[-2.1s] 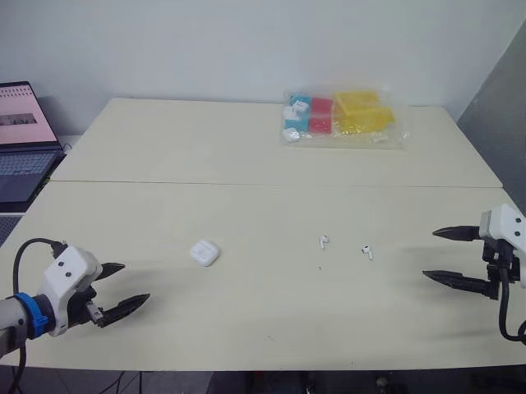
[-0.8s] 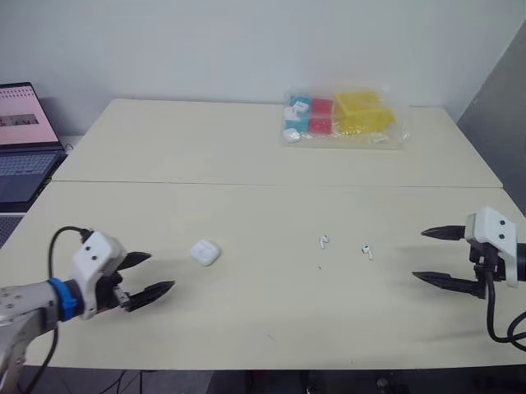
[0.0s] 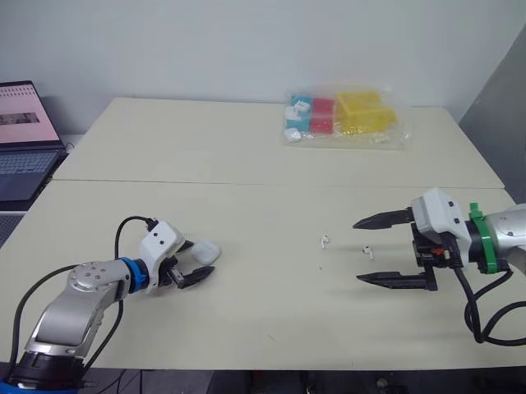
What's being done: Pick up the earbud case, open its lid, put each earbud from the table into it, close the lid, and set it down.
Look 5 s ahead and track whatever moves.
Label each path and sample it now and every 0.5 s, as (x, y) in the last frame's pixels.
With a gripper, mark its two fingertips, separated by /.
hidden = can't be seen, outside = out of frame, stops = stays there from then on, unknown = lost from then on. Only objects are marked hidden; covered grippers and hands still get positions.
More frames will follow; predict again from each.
white earbud case: (205, 253) (207, 251) (229, 253) (277, 252) (301, 244) (303, 243) (313, 241) (322, 238) (330, 241) (331, 248) (326, 250)
left gripper: (194, 244)/(215, 267) (201, 237)/(221, 260) (225, 240)/(241, 264) (278, 235)/(286, 268) (305, 226)/(307, 264) (303, 227)/(305, 265) (288, 236)/(292, 273) (274, 244)/(280, 281) (281, 243)/(288, 281) (308, 232)/(317, 271) (317, 230)/(325, 266)
right gripper: (353, 227)/(356, 277) (336, 229)/(344, 279) (337, 233)/(340, 279) (324, 236)/(316, 270) (305, 245)/(291, 262) (301, 245)/(289, 256) (313, 242)/(302, 253) (324, 238)/(315, 250) (334, 237)/(328, 252) (336, 240)/(333, 258) (331, 240)/(328, 259)

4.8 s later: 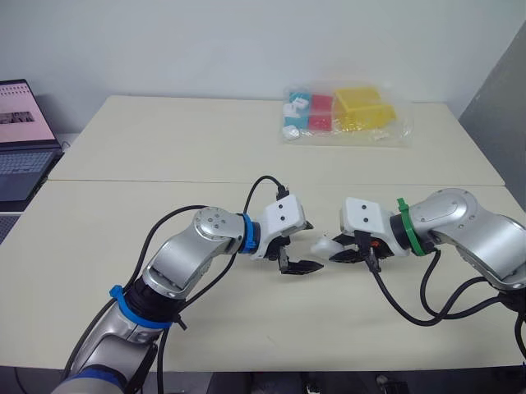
white earbud case: (327, 250) (325, 250) (325, 250) (321, 254) (323, 245) (323, 240) (322, 245) (320, 246) (288, 216) (278, 211) (277, 213)
left gripper: (314, 227)/(324, 266) (321, 234)/(328, 267) (321, 238)/(327, 261) (315, 244)/(323, 262) (316, 238)/(326, 253) (315, 233)/(326, 247) (313, 238)/(324, 254) (311, 242)/(322, 258) (280, 218)/(293, 228) (270, 214)/(283, 222) (270, 216)/(282, 223)
right gripper: (331, 240)/(329, 259) (330, 240)/(326, 259) (330, 241)/(327, 261) (335, 230)/(337, 263) (338, 210)/(342, 257) (329, 205)/(330, 251) (324, 203)/(324, 248) (338, 196)/(336, 241) (375, 211)/(356, 241) (373, 234)/(352, 248) (373, 244)/(360, 252)

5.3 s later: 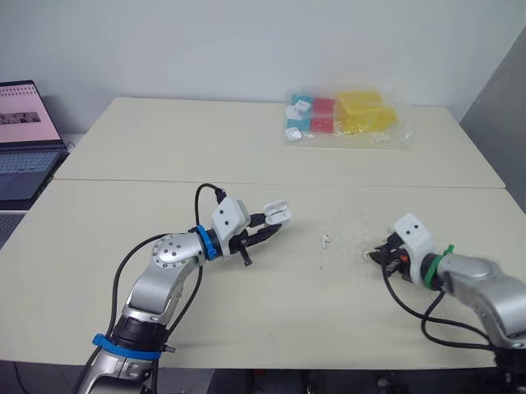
white earbud case: (277, 213) (269, 220) (266, 224) (267, 226) (268, 226) (271, 226) (272, 226) (272, 227) (271, 229) (272, 232) (272, 233)
white earbud: (369, 255) (394, 276) (407, 290) (412, 291) (414, 289) (414, 289) (414, 290) (415, 295) stops
left gripper: (270, 217)/(282, 224) (261, 224)/(274, 231) (258, 228)/(271, 235) (259, 229)/(272, 237) (260, 230)/(273, 238) (262, 229)/(276, 237) (264, 230)/(277, 237) (263, 231)/(277, 238) (263, 232)/(276, 239) (264, 236)/(277, 243) (265, 237)/(277, 245)
right gripper: (375, 248)/(367, 254) (386, 272)/(387, 282) (396, 287)/(400, 298) (401, 278)/(404, 299) (407, 265)/(408, 296) (419, 257)/(415, 285) (413, 254)/(409, 281) (414, 260)/(410, 288) (414, 266)/(410, 295) (410, 282)/(404, 309) (409, 288)/(405, 306)

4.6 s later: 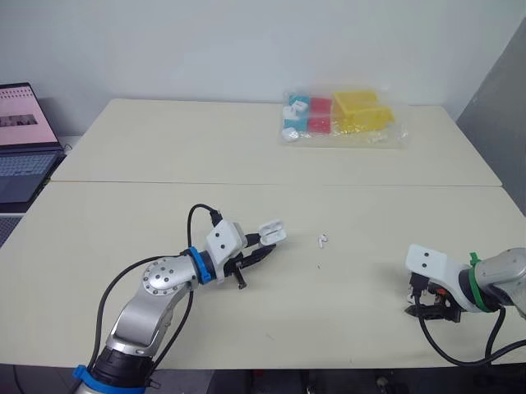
white earbud case: (272, 233) (273, 233) (275, 232) (283, 226) (289, 213) (288, 209) (287, 206) (287, 205) (270, 203) (270, 207) (270, 212)
white earbud: (414, 300) (413, 298) (410, 284) (370, 238) (307, 189) (294, 199) (293, 200) (294, 204) (278, 202) (278, 207) (278, 212)
white earbud: (324, 241) (324, 241) (324, 241) (324, 241) (324, 241) (324, 241) (324, 241) (324, 241) (324, 241) (336, 253) (349, 265)
left gripper: (264, 237)/(276, 245) (265, 237)/(277, 245) (267, 237)/(280, 244) (275, 229)/(288, 238) (281, 217)/(295, 226) (280, 212)/(295, 220) (279, 209)/(294, 218) (278, 209)/(293, 218) (262, 207)/(276, 214) (262, 211)/(276, 219) (262, 216)/(276, 224)
right gripper: (410, 283)/(404, 310) (409, 289)/(405, 305) (405, 279)/(403, 289) (363, 232)/(361, 244) (303, 181)/(297, 192) (294, 190)/(288, 199) (294, 192)/(288, 202) (306, 189)/(290, 218) (339, 220)/(317, 236) (344, 237)/(330, 251) (349, 254)/(342, 267)

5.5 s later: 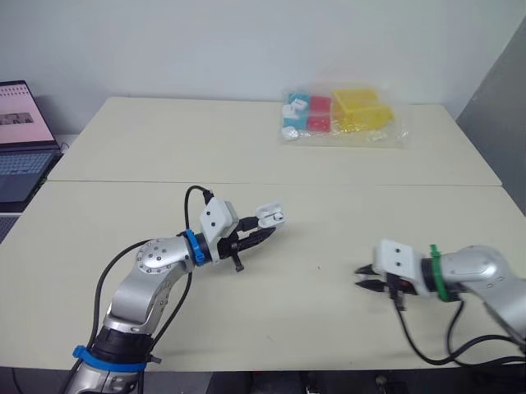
white earbud case: (270, 217) (270, 221) (269, 226) (268, 230) (268, 230) (268, 230) (274, 223) (285, 209) (290, 201) stops
white earbud: (278, 217) (277, 222) (276, 227) (275, 231) (275, 231) (275, 231) (281, 223) hidden hidden hidden hidden
white earbud: (362, 277) (376, 285) (391, 293) (403, 299) (403, 299) (401, 299) (373, 277) (316, 224) (287, 197) stops
left gripper: (262, 220)/(276, 228) (261, 225)/(275, 233) (260, 230)/(274, 238) (260, 234)/(274, 242) (260, 233)/(275, 241) (260, 234)/(275, 242) (266, 228)/(280, 235) (277, 214)/(292, 222) (283, 206)/(297, 214) stops
right gripper: (354, 272)/(354, 283) (370, 270)/(373, 288) (386, 268)/(392, 293) (395, 270)/(404, 300) (387, 277)/(398, 306) (390, 288)/(397, 305) (365, 272)/(368, 283) (313, 219)/(309, 229) (288, 191)/(281, 200) (285, 187)/(277, 197) (287, 187)/(270, 204)

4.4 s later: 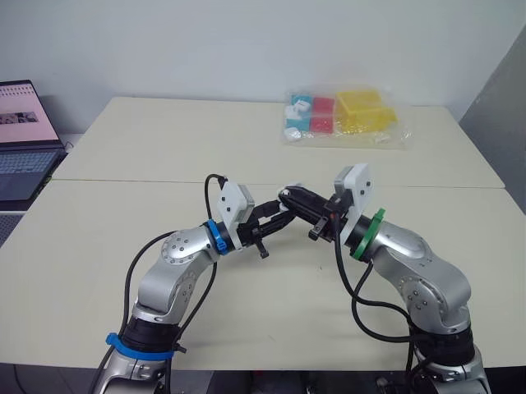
white earbud case: (291, 198) (291, 198) (290, 198) (297, 207) (304, 217) (311, 227) (308, 236) (305, 245) (299, 250) stops
left gripper: (284, 204)/(297, 213) (283, 203)/(297, 211) (283, 202)/(298, 209) (289, 208)/(303, 218) (296, 215)/(309, 227) (302, 222)/(315, 236) (300, 232)/(312, 243) (298, 242)/(309, 251) (285, 248)/(296, 263) (253, 244)/(263, 275) (231, 239)/(239, 277)
right gripper: (285, 187)/(278, 195) (286, 187)/(272, 202) (288, 186)/(265, 209) (297, 195)/(281, 212) (306, 204)/(297, 215) (316, 213)/(312, 218) (326, 226)/(323, 231) (336, 240)/(333, 244) (344, 250)/(342, 254) (354, 243)/(353, 262) (365, 227)/(364, 271)

